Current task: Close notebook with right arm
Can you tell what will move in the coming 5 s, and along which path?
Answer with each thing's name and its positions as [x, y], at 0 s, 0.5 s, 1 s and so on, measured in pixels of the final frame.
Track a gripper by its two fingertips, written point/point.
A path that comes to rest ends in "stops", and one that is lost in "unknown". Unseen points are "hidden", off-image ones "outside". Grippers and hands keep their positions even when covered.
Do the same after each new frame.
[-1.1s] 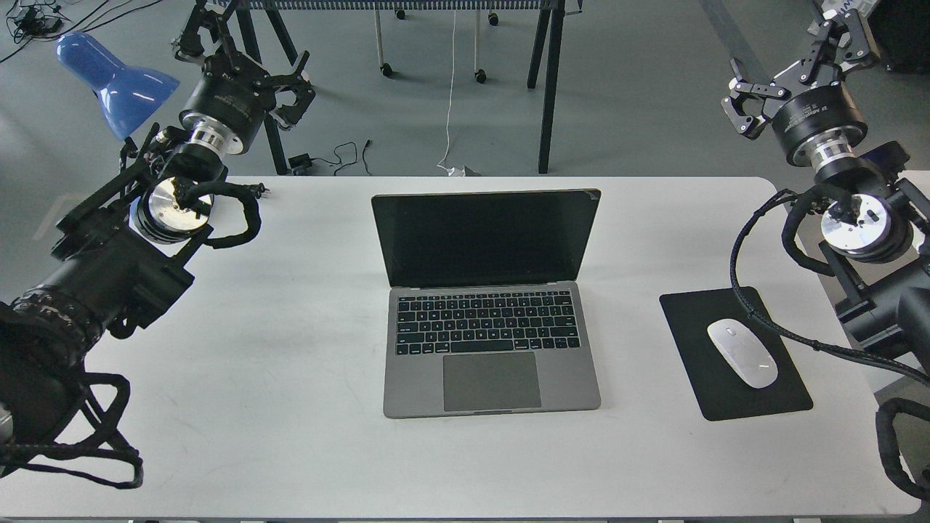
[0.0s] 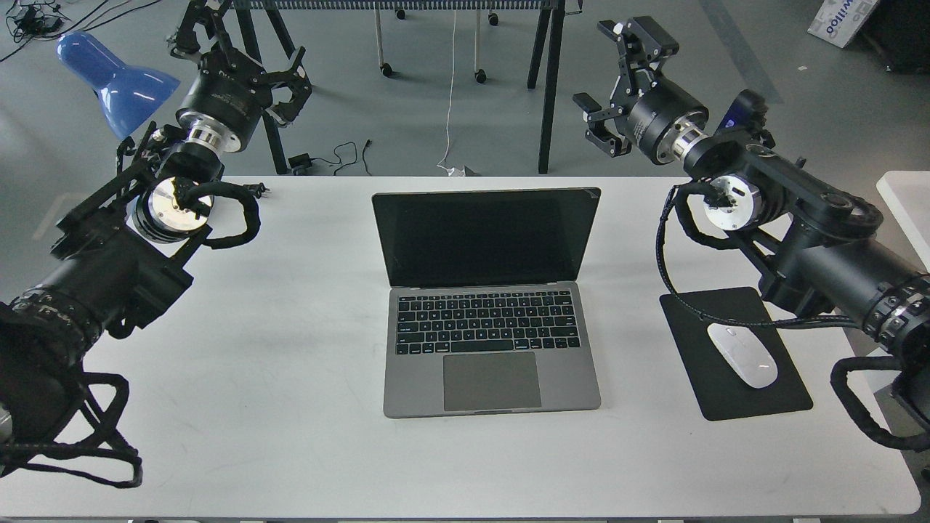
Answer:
grey laptop: [490, 302] [490, 302] [490, 319] [491, 333] [491, 344] stops
robot's right gripper: [597, 32]/[575, 98] [542, 67]/[526, 129] [514, 111]/[505, 173] [510, 148]/[507, 208] [516, 187]/[517, 247] [502, 243]/[511, 298] [506, 292]/[521, 342] [507, 310]/[524, 358] [507, 318]/[525, 365] [509, 305]/[526, 352] [679, 20]/[643, 89]

